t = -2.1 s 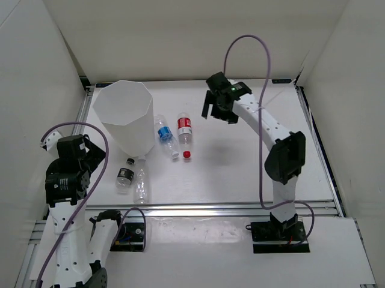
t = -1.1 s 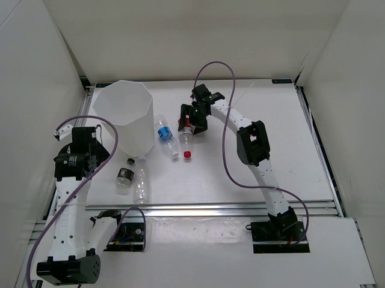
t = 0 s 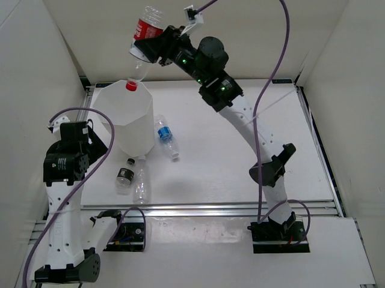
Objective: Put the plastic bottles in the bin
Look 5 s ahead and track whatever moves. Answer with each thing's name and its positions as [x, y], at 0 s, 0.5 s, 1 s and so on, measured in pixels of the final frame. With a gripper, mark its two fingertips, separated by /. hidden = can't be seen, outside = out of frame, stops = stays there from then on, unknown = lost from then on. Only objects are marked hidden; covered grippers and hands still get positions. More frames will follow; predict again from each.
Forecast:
red-label plastic bottle: [143, 46] [126, 114] [137, 119] hidden hidden hidden hidden hidden hidden hidden hidden
blue-label plastic bottle: [166, 137] [166, 137] [166, 137] [166, 137] [166, 137] [166, 137] [160, 86] [147, 51] [138, 86] [136, 120] hidden
robot's left gripper: [77, 164]/[99, 149] [76, 154]/[99, 141] [76, 166]/[96, 149] [79, 173]/[97, 154] [82, 175]/[100, 157] [79, 173]/[98, 156] [80, 174]/[98, 157] [81, 168]/[101, 153] [83, 165]/[103, 150] [101, 167]/[121, 157] [107, 167]/[126, 161]
robot's right gripper: [138, 41]/[147, 41] [132, 73]/[150, 69] [181, 90]/[197, 91] [170, 125]/[183, 129] [169, 132]/[180, 136] [161, 136]/[169, 141] [179, 115]/[185, 118] [136, 55]/[144, 54] [131, 86]/[146, 84] [165, 55]/[179, 54] [172, 68]/[187, 67]

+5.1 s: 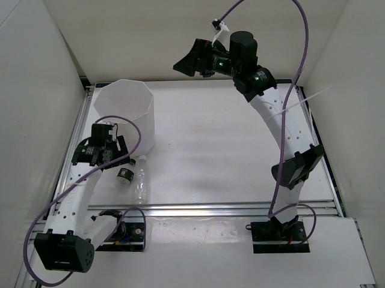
small black-label plastic bottle: [125, 176] [125, 176] [125, 176] [126, 175] [128, 165] [128, 146] [147, 90] [206, 73] [250, 80] [271, 86] [286, 94]
robot's left gripper: [106, 166]/[126, 160] [106, 159]/[126, 158] [111, 168]/[129, 173] [115, 175]/[132, 181] [122, 176]/[132, 180] [126, 144]/[137, 150] [116, 62]/[139, 70] [93, 95]/[119, 94] [100, 128]/[124, 124] [110, 131]/[133, 128] [114, 139]/[136, 136]
robot's right gripper: [173, 67]/[188, 67] [182, 69]/[196, 70] [193, 68]/[206, 70] [200, 66]/[213, 69] [206, 66]/[219, 70] [206, 66]/[219, 70] [207, 61]/[219, 66] [222, 65]/[234, 71] [222, 67]/[234, 76] [248, 78]/[262, 92] [261, 84]/[273, 98]

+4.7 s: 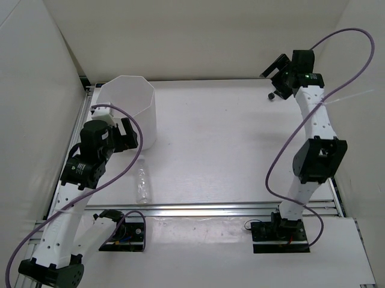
small black-label plastic bottle: [282, 89] [291, 98] [292, 99] [291, 100] [291, 100] [292, 101] [291, 103] [220, 82] [164, 73] [140, 82] [142, 100]
clear unlabelled plastic bottle: [143, 180] [141, 180] [137, 181] [134, 181] [138, 181] [140, 181] [136, 181] [138, 181] [140, 180] [139, 180] [136, 181]
robot's left gripper: [113, 136]/[135, 133] [114, 141]/[136, 137] [116, 143]/[137, 139] [118, 147]/[138, 142] [119, 149]/[140, 143] [120, 151]/[141, 145] [121, 151]/[141, 145] [112, 139]/[133, 131] [104, 142]/[125, 134] [102, 149]/[125, 142] [113, 158]/[134, 151]
robot's right gripper: [261, 77]/[274, 91] [274, 88]/[284, 104] [294, 95]/[303, 111] [291, 94]/[300, 109] [290, 92]/[299, 106] [289, 97]/[295, 108] [289, 99]/[293, 108] [223, 80]/[229, 88] [155, 68]/[160, 72] [129, 82]/[135, 84] [157, 57]/[169, 63]

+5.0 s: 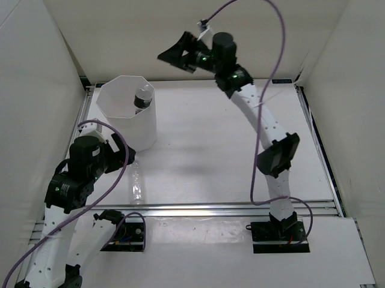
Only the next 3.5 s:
small black-label plastic bottle: [143, 100] [135, 106] [132, 109] stops
clear unlabelled plastic bottle: [136, 181] [138, 181] [140, 181] [140, 179] [128, 110] [124, 89] [127, 94] [129, 97]
robot's left gripper: [113, 158]/[134, 151] [127, 165]/[146, 157] [131, 177]/[149, 169] [138, 186]/[149, 181] [139, 127]/[150, 122] [122, 79]/[136, 73] [99, 97]/[121, 86] [92, 149]/[109, 134]
robot's right gripper: [158, 57]/[169, 63] [184, 50]/[197, 53] [199, 52]/[211, 57] [214, 48]/[225, 54] [218, 53]/[230, 61] [222, 50]/[232, 59] [238, 60]/[249, 68] [251, 80]/[259, 94]

